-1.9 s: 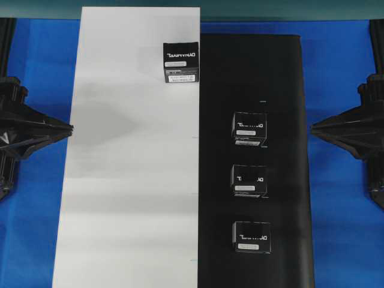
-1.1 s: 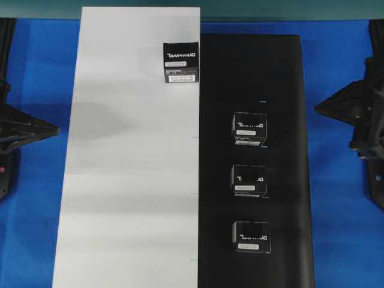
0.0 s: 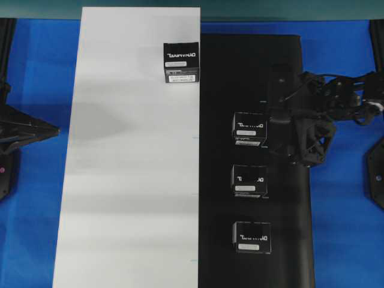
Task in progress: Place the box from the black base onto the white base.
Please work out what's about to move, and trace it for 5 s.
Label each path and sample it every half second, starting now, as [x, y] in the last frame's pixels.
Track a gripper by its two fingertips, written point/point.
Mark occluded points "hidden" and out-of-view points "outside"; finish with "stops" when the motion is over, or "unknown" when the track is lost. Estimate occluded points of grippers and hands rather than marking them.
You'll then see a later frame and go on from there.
black Dynamixel box: [250, 129] [250, 129] [248, 127] [248, 124] [240, 113] [198, 115] [183, 119] [180, 116] stops
robot's left gripper: [40, 123]/[40, 123] [40, 122]/[40, 123] [40, 123]/[40, 123] [40, 123]/[40, 123] [40, 123]/[40, 123] [38, 122]/[38, 122] [38, 123]/[38, 123] [38, 126]/[38, 126] [38, 127]/[38, 127] [34, 126]/[34, 126] [33, 128]/[33, 128]
robot's right gripper: [271, 155]/[271, 114] [263, 150]/[263, 110] [245, 153]/[246, 113] [246, 144]/[247, 120] [244, 130]/[244, 102] [193, 134]/[193, 105] [183, 138]/[184, 110] [181, 135]/[182, 107] [177, 144]/[179, 98] [202, 133]/[206, 84] [254, 153]/[253, 101]

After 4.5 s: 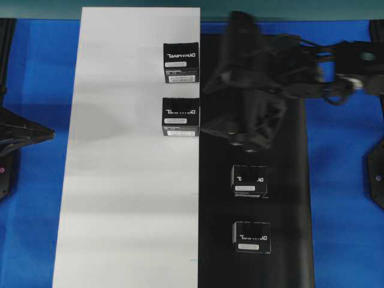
robot's left gripper: [34, 126]/[34, 126] [33, 128]/[33, 128] [32, 132]/[32, 132] [32, 132]/[32, 132] [32, 132]/[32, 132] [33, 132]/[33, 132] [35, 133]/[35, 133] [36, 133]/[36, 133] [37, 134]/[37, 134] [40, 136]/[40, 136] [43, 138]/[43, 138]
robot's right gripper: [202, 133]/[206, 84] [254, 153]/[253, 101] [301, 172]/[296, 120] [315, 172]/[309, 121] [315, 172]/[309, 122] [315, 173]/[309, 122] [315, 173]/[309, 122] [315, 173]/[309, 123] [314, 174]/[309, 123] [314, 173]/[308, 123] [316, 171]/[310, 121]

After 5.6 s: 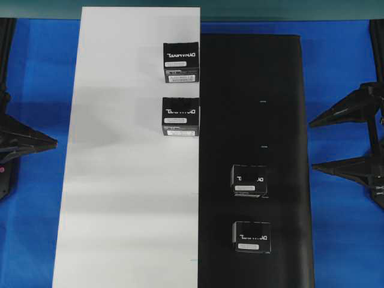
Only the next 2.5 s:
robot's right gripper: [317, 171]/[311, 120] [317, 171]/[311, 120] [317, 171]/[311, 120] [317, 171]/[311, 120] [319, 172]/[314, 121] [332, 173]/[325, 122]

